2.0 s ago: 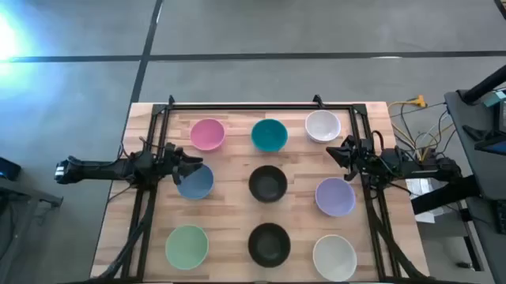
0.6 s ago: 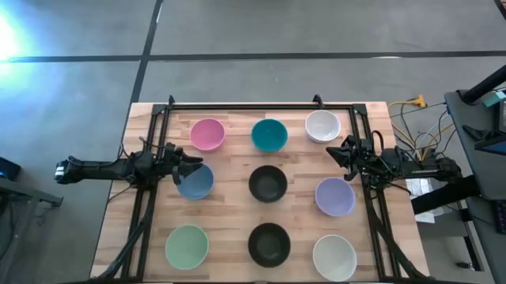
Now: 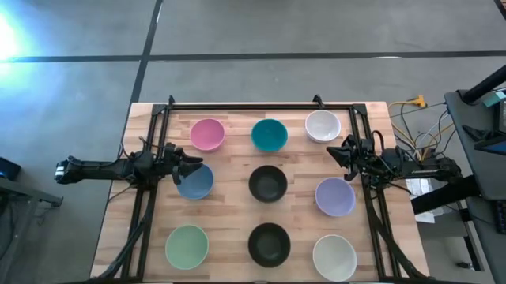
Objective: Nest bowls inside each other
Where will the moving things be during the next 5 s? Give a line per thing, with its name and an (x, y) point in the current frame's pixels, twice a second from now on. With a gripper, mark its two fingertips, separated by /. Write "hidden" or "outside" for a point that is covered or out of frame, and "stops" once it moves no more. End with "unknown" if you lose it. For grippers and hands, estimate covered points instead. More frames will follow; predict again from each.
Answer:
robot's left gripper: (204, 162)/(204, 166) (204, 162)/(204, 166) (203, 159)/(204, 163) (167, 118)/(164, 115) (163, 109)/(159, 108) (209, 92)/(211, 98) (223, 121)/(228, 129) (201, 131)/(205, 138) (197, 135)/(201, 141) (205, 138)/(209, 144) (210, 136)/(214, 142)
robot's right gripper: (327, 148)/(327, 148) (337, 141)/(337, 141) (350, 127)/(350, 127) (365, 112)/(365, 112) (351, 102)/(351, 102) (322, 102)/(322, 102) (324, 128)/(325, 127) (314, 135)/(318, 129) (311, 140)/(315, 134) (312, 141)/(314, 139) (318, 137)/(318, 137)

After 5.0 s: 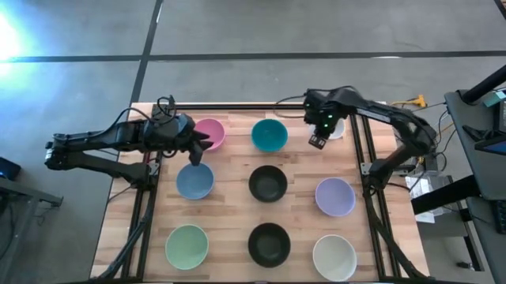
white bowl: (327, 125) (311, 136) (277, 151) (258, 162) (261, 171) (263, 180) (266, 179) (269, 181) (267, 188) stops
robot's left gripper: (210, 136)/(214, 142) (218, 141)/(223, 146) (198, 145)/(203, 150) (185, 140)/(190, 145) (189, 146)/(194, 151) (194, 146)/(199, 150) stops
robot's right gripper: (318, 137)/(318, 137) (321, 148)/(321, 148) (290, 167)/(290, 167) (263, 177)/(263, 177) (273, 195)/(273, 195) (271, 199)/(271, 199) (272, 198)/(272, 198) (272, 201)/(272, 201) (269, 208)/(269, 203) (264, 211)/(264, 210) (266, 209)/(266, 209)

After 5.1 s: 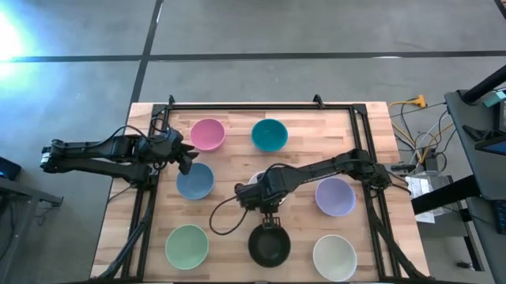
pink bowl: (207, 135) (207, 135) (207, 135) (207, 135) (207, 135) (207, 135) (210, 138) (227, 149) (256, 163) (275, 175) (272, 185)
robot's left gripper: (195, 148)/(199, 153) (195, 148)/(200, 153) (199, 153)/(204, 158) (216, 138)/(221, 142) (220, 138)/(225, 143) (218, 143)/(221, 147) (215, 148)/(215, 148) (229, 170)/(229, 170) (248, 184)/(248, 184) (257, 187)/(257, 187) (257, 195)/(257, 195)
robot's right gripper: (265, 208)/(265, 208) (265, 205)/(265, 205) (279, 149)/(279, 149) (305, 136)/(305, 136) (312, 145)/(312, 145) (319, 141)/(319, 141) (322, 138)/(322, 138) (310, 154)/(310, 154) (317, 156)/(317, 156) (328, 155)/(328, 155) (332, 153)/(332, 153)

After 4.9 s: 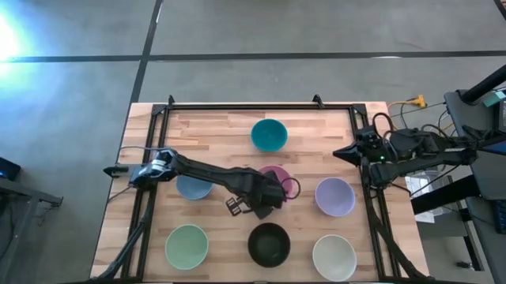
robot's left gripper: (256, 195)/(256, 195) (254, 198)/(254, 198) (255, 200)/(251, 204) (261, 196)/(255, 202) (260, 200)/(255, 204) (262, 184)/(259, 189) (241, 156)/(241, 162) (190, 161)/(193, 165) (174, 173)/(178, 176) (178, 177)/(182, 179) (186, 180)/(187, 181)
robot's right gripper: (332, 153)/(332, 153) (333, 154)/(333, 154) (333, 154)/(333, 154) (332, 154)/(332, 154) (332, 154)/(332, 154) (332, 154)/(332, 154) (321, 155)/(321, 155) (300, 152)/(300, 152) (289, 151)/(289, 151) stops

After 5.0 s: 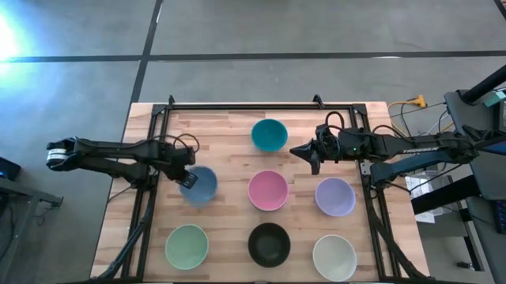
blue bowl: (198, 185) (210, 182) (243, 175) (268, 182) (271, 187) (269, 188) stops
robot's left gripper: (186, 180)/(187, 181) (202, 171)/(202, 171) (241, 162)/(241, 162) (264, 165)/(264, 165) (264, 170)/(264, 170) (263, 169)/(263, 169) (260, 173)/(260, 173) (260, 171)/(261, 175) (257, 162)/(260, 171) (242, 152)/(244, 161) (230, 155)/(233, 160)
robot's right gripper: (289, 150)/(289, 150) (289, 150)/(289, 150) (294, 151)/(294, 151) (318, 160)/(318, 160) (321, 159)/(321, 159) (321, 160)/(321, 160) (321, 159)/(321, 159) (321, 159)/(321, 159) (319, 158)/(319, 158) (291, 163)/(291, 163) (272, 162)/(272, 158)

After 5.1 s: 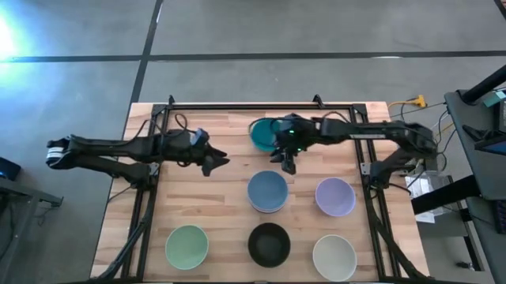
teal bowl: (269, 136) (269, 136) (269, 140) (268, 151) (267, 162) (265, 166) (262, 169) (264, 168) (268, 171) (263, 179) (267, 187)
robot's left gripper: (227, 155)/(230, 160) (226, 154)/(228, 159) (225, 156)/(227, 161) (224, 157)/(227, 162) (225, 157)/(227, 163) (217, 156)/(217, 163) (201, 159)/(202, 167) (202, 157)/(203, 163) (208, 162)/(209, 169) (207, 167)/(206, 175) (205, 170)/(204, 178)
robot's right gripper: (269, 161)/(269, 156) (266, 152)/(266, 147) (268, 149)/(269, 148) (273, 142)/(273, 142) (273, 171)/(273, 171) (270, 187)/(270, 187) (260, 198)/(260, 198) (264, 188)/(264, 188) (265, 191)/(265, 191) (258, 199)/(258, 199) (263, 209)/(263, 209)

